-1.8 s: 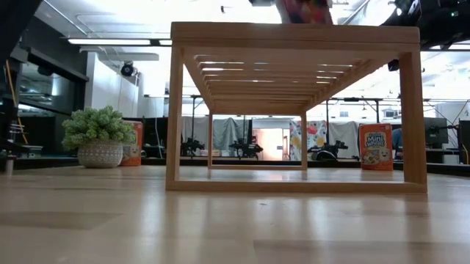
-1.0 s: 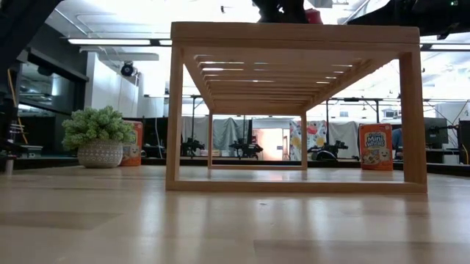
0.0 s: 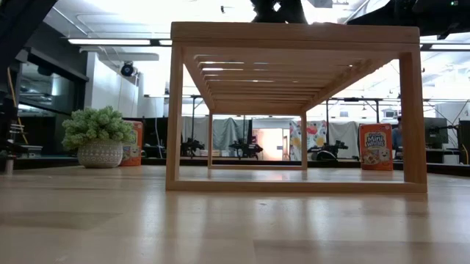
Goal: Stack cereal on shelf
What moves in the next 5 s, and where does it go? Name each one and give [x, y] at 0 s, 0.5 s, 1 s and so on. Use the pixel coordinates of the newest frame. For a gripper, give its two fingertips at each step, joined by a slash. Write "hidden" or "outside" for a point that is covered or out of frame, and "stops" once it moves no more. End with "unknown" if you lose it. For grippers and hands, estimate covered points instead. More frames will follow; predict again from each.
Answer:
robot's left gripper: [290, 39]/[302, 31] [257, 11]/outside [240, 10]/outside [227, 46]/[236, 32] [226, 49]/[236, 35] [226, 50]/[235, 36] [226, 50]/[235, 36] [226, 50]/[235, 36] [225, 53]/[234, 40] [217, 47]/[225, 34] [216, 49]/[225, 36]
robot's right gripper: [343, 29]/[343, 29] [355, 55]/[355, 55] [354, 69]/[354, 69] [343, 65]/[343, 65] [344, 62]/[344, 62] [344, 73]/[344, 73] [340, 78]/[340, 78] [323, 75]/[323, 75] [328, 76]/[328, 76] [337, 54]/[337, 54] [316, 52]/[316, 52]

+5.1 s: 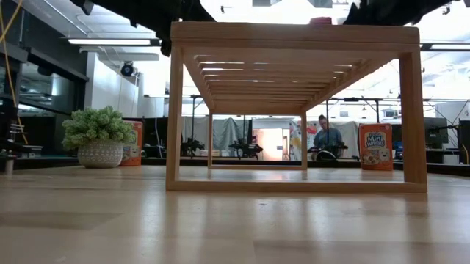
orange Mini Wheats box: [128, 143] [128, 143] [128, 143] [128, 143] [128, 143] [128, 143] [128, 143] [128, 143] [128, 143] [127, 141] [147, 104]
robot's left gripper: [216, 49]/[225, 36] [216, 49]/[225, 36] [214, 52]/[222, 40] [191, 27]/[195, 13] [172, 44]/[184, 39] [141, 95]/[155, 94] [133, 104]/[143, 106] [128, 118]/[138, 122] [126, 127]/[135, 131] [123, 126]/[129, 129] [147, 100]/[151, 101]
robot's right gripper: [316, 54]/[316, 54] [315, 62]/[315, 62] [315, 51]/[315, 51] [334, 20]/[334, 20] [334, 20]/[334, 20] [333, 26]/[333, 26] stops

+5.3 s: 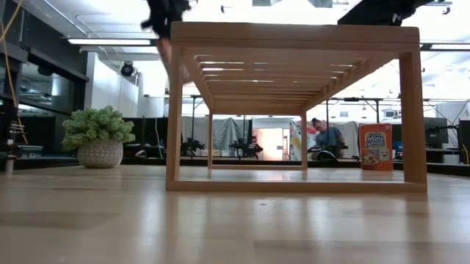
orange Mini Wheats box: [175, 57] [237, 16] [286, 1] [296, 5] [290, 9] [287, 11] [286, 12] [286, 12] [293, 11] [300, 11] [305, 11]
robot's left gripper: [173, 49]/[177, 48] outside outside outside outside outside outside [236, 26]/[236, 26] [258, 43]/[258, 43] [278, 50]/[278, 50] [262, 36]/[262, 36]

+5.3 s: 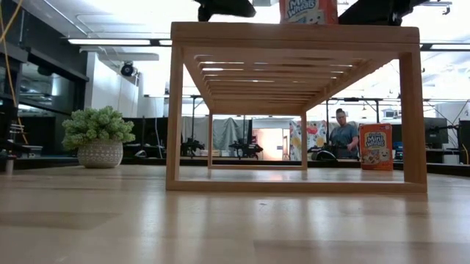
orange Mini Wheats box: [308, 11] [309, 11] [310, 11] [311, 11] [315, 11] [317, 11] [318, 11] [320, 11] [323, 10] stops
robot's left gripper: [252, 15]/[252, 15] outside [230, 17]/[230, 17] [271, 36]/[271, 36] [280, 38]/[280, 38] [286, 47]/[286, 47] [274, 47]/[274, 47] [278, 24]/[278, 24] [300, 38]/[300, 38] [296, 46]/[296, 46] [294, 46]/[294, 46]
robot's right gripper: [332, 27]/[332, 27] [333, 29]/[333, 29] [333, 30]/[333, 30] [331, 38]/[331, 38] [332, 35]/[332, 35] [333, 34]/[333, 34] [334, 33]/[334, 33] [334, 36]/[334, 36] [334, 37]/[334, 37] [335, 36]/[335, 36] [338, 42]/[338, 42]

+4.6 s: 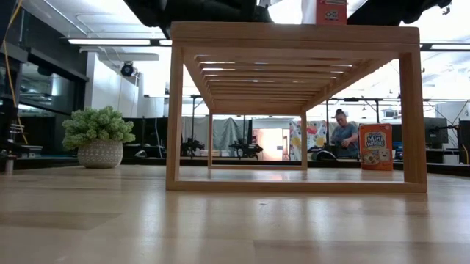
robot's left gripper: [296, 45]/[296, 45] [293, 46]/[293, 46] [293, 52]/[293, 52] [297, 43]/[297, 43] [296, 42]/[296, 42] [301, 47]/[301, 47] [298, 49]/[298, 49] [241, 26]/[241, 26] [176, 17]/[176, 17] stops
robot's right gripper: [335, 36]/[335, 36] [343, 49]/[343, 49] [347, 51]/[347, 51] [344, 47]/[344, 47] [341, 42]/[341, 42] [340, 40]/[340, 40] [339, 39]/[339, 39] [339, 39]/[339, 39] [339, 39]/[339, 39] [338, 32]/[338, 32] [344, 15]/[346, 17]

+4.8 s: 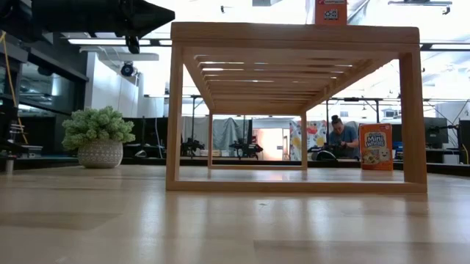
orange Mini Wheats box: [376, 147] [376, 147] [376, 147] [376, 147] [374, 147] [370, 147] [365, 147] stops
robot's right gripper: outside [360, 51]/[373, 52] [363, 102]/[379, 97] [358, 122]/[373, 114] [362, 134]/[377, 124] [357, 135]/[373, 127] [347, 124]/[365, 121] [348, 122]/[364, 116] [350, 124]/[364, 118] [350, 135]/[363, 129] [354, 137]/[365, 133]

